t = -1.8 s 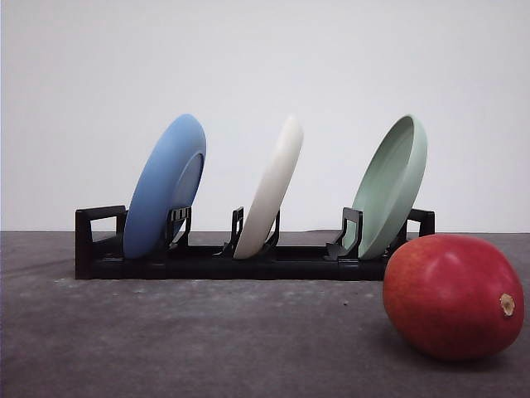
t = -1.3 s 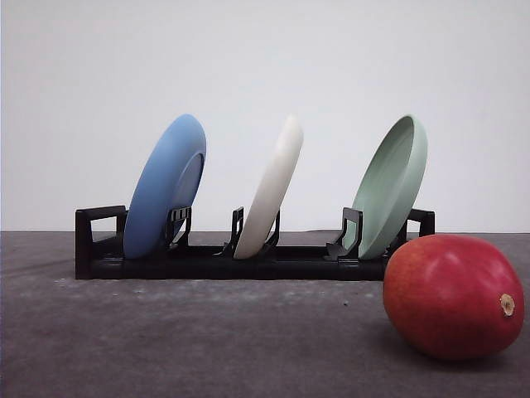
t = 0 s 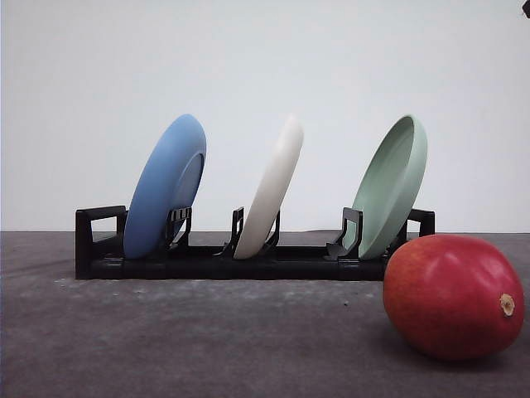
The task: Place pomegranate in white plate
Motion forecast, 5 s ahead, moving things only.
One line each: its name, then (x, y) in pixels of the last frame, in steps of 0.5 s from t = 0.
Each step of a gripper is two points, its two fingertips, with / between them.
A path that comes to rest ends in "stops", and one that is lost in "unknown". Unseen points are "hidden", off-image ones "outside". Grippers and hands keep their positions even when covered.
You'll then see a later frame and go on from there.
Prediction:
white plate: (269, 187) (269, 187) (269, 187) (269, 187) (269, 187) (269, 187) (265, 176) (250, 123) (233, 75) (193, 69) (170, 157)
robot's left gripper: outside (56, 32)/(74, 15) (179, 74)/(204, 70) (256, 102)/(285, 100) (281, 157)/(310, 157) (283, 181)/(307, 183) (296, 181)/(297, 181) (283, 98)/(284, 98) (259, 2)/(260, 1) (204, 13)/(205, 12) (167, 141)/(167, 141)

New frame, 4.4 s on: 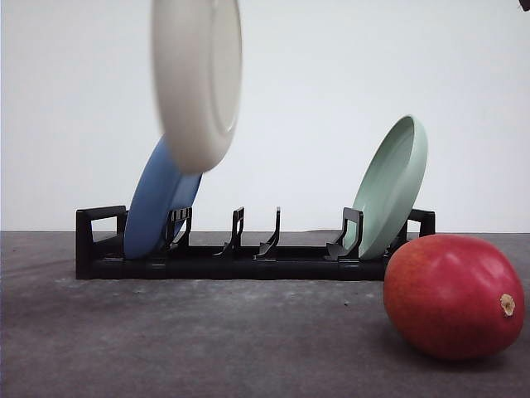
white plate: (197, 51) (175, 139) (172, 234) (174, 305) (173, 315) stops
red pomegranate: (453, 297) (453, 297) (453, 297) (453, 297) (453, 297) (453, 297) (453, 297) (453, 297) (453, 297) (462, 299) (421, 213)
robot's left gripper: outside (163, 114)/(163, 114) (165, 269)/(164, 270) (168, 332)/(156, 379) (183, 265)/(200, 279) (116, 125)/(144, 113) (9, 123)/(41, 112) outside/(12, 96) stops
robot's right gripper: (527, 0)/outside outside outside outside outside (528, 6)/outside outside (492, 110)/outside (411, 213)/(478, 244) (399, 311)/(464, 327) (365, 220)/(416, 234)

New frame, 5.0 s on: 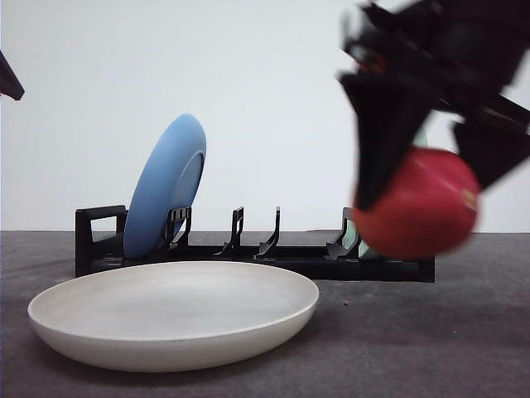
red pomegranate: (416, 203) (223, 239) (201, 272) stops
robot's left gripper: outside/(12, 96) outside/(15, 91) outside/(16, 91) outside/(16, 91) outside/(16, 90) outside/(15, 91) outside outside outside outside outside
robot's right gripper: (365, 220)/(416, 234) (176, 251)/(231, 257) (147, 290)/(205, 290) (129, 277)/(209, 278) (221, 180)/(286, 204) (409, 165)/(463, 190) (469, 180)/(472, 181) stops

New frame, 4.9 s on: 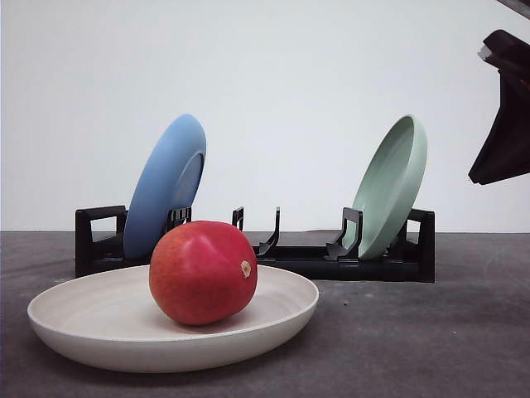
robot's right gripper: (469, 178)/(472, 179) (469, 178)/(472, 179) outside outside stops

